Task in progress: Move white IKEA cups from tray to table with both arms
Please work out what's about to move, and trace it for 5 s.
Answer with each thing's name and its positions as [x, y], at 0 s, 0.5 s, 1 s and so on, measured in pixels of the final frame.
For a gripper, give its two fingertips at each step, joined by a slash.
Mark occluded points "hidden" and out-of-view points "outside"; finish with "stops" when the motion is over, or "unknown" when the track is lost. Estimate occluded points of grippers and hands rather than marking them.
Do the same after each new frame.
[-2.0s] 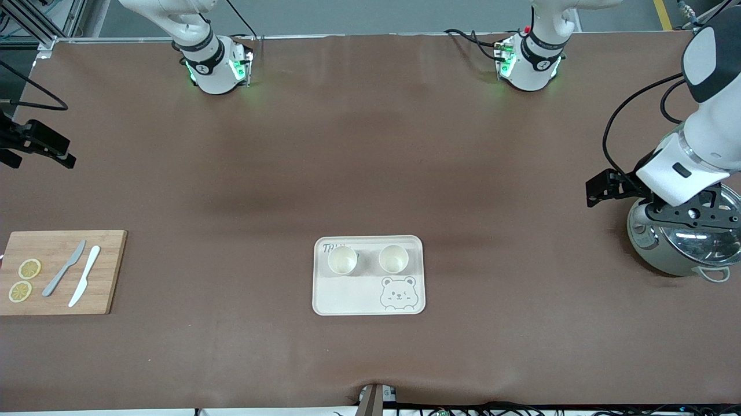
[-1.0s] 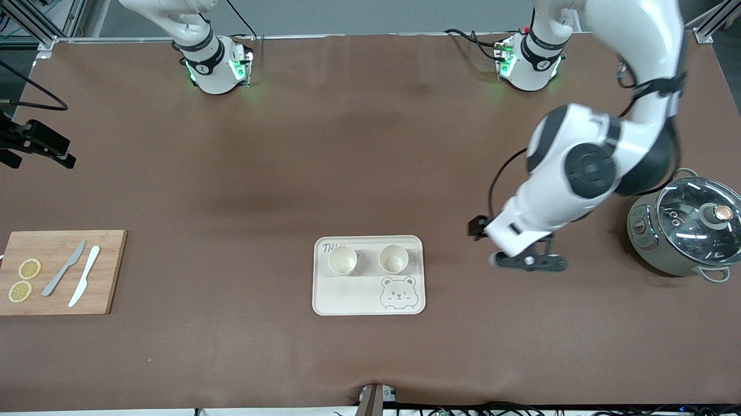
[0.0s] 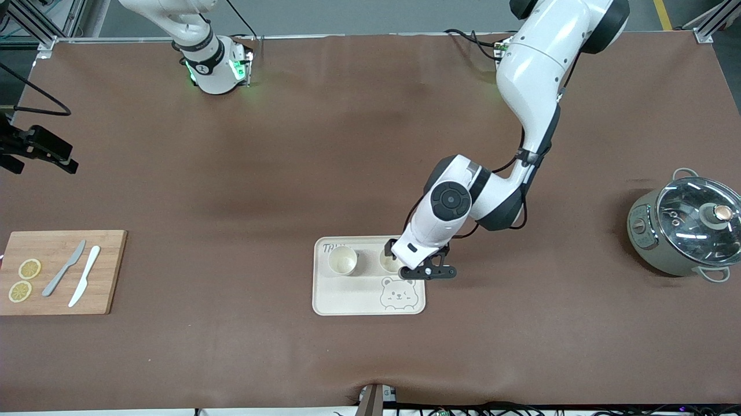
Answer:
white cup: [394, 259] [394, 259] [394, 259] [400, 261] [440, 254] [523, 222] [552, 219] [551, 225] [544, 228] [539, 230] [536, 231]
robot's left gripper: [394, 256]/[426, 256] [388, 257]/[420, 258] [399, 261]/[416, 261] [407, 263]/[408, 263] [446, 259]/[448, 259] [544, 222]/[545, 222] [578, 221]/[580, 222] [558, 233]/[559, 233] [554, 234]/[555, 234] [546, 237]/[547, 238] [542, 237]/[545, 238]
robot's right gripper: [24, 170]/[74, 170] [24, 170]/[75, 170] [25, 171]/[76, 171] [73, 197]/[121, 195] [170, 222]/[211, 222] [242, 240]/[279, 239] [269, 251]/[304, 249] [296, 256]/[330, 254] [303, 259]/[336, 257] stops

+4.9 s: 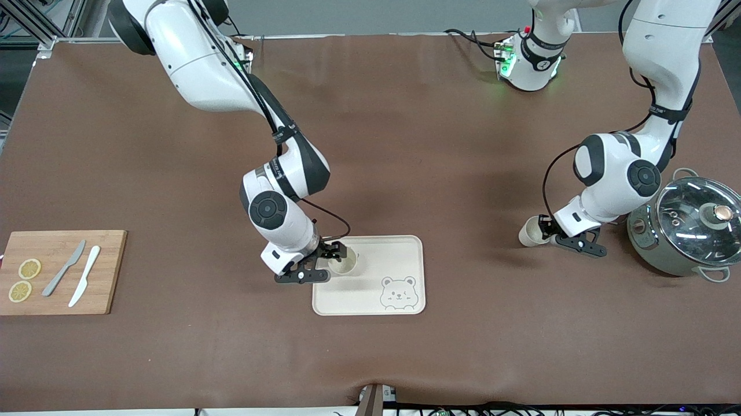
white cup: [343, 260] [343, 260] [343, 260] [341, 260] [339, 261] [336, 263] [293, 265] [237, 259] [182, 259] [176, 263] [181, 266]
robot's left gripper: [544, 237]/[545, 238] [534, 234]/[554, 241] [542, 233]/[574, 242] [566, 249]/[602, 255] [600, 244]/[642, 247] [602, 215]/[648, 220] [603, 212]/[649, 216] [609, 202]/[657, 205] [603, 181]/[651, 184] [628, 176]/[678, 177] [628, 173]/[678, 176]
robot's right gripper: [307, 260]/[338, 258] [311, 262]/[341, 260] [310, 263]/[340, 260] [320, 263]/[332, 262] [327, 263]/[328, 263] [324, 268]/[325, 268] [278, 274]/[279, 274] [223, 265]/[224, 264] [160, 269]/[161, 268] [164, 272]/[164, 271] [171, 275]/[172, 275]

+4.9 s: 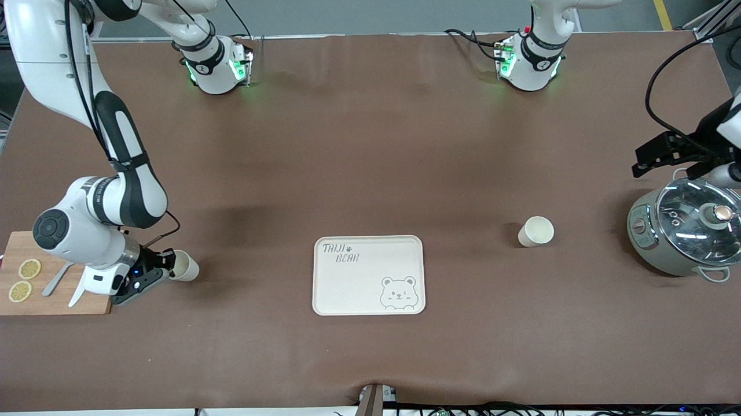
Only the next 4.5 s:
robot's right gripper: [169, 275]/[170, 274] [175, 277]/[176, 276] [174, 277]/[177, 276] [160, 288]/[185, 271] [140, 273]/[173, 254] [92, 210]/[134, 198] [24, 140]/[73, 133] [7, 117]/[59, 112] [36, 127]/[85, 124] [36, 125]/[85, 122]

